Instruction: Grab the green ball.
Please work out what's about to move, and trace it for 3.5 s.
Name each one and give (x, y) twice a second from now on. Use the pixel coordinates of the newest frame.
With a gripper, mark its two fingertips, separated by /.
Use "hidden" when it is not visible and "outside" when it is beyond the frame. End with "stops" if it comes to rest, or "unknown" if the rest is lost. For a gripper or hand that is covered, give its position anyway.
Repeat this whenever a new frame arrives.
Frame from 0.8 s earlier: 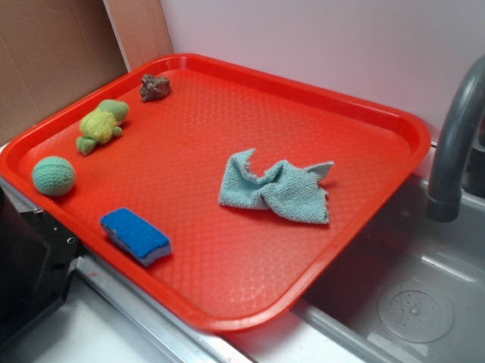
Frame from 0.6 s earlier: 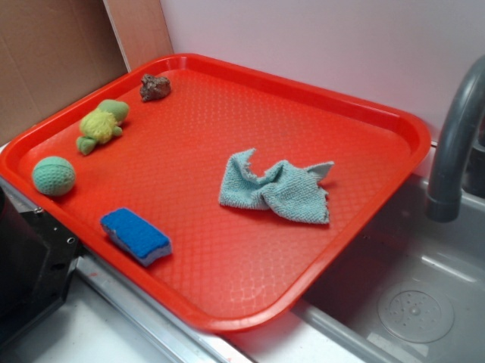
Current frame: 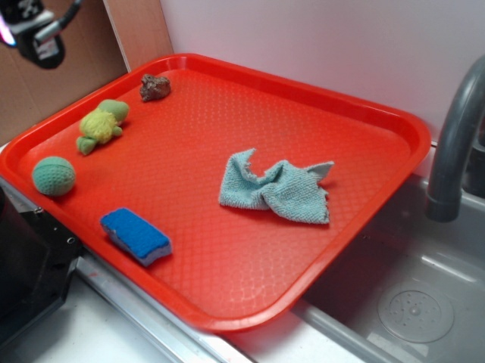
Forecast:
green crocheted ball: (54, 176) (54, 176) (54, 176) (54, 176) (50, 151) (46, 120) hidden hidden
robot's right gripper: (20, 40)/(53, 56) (17, 79)/(46, 98) (17, 104)/(46, 126) (44, 156)/(69, 185) (58, 173)/(79, 199) (47, 133)/(63, 149) outside/(67, 6) outside

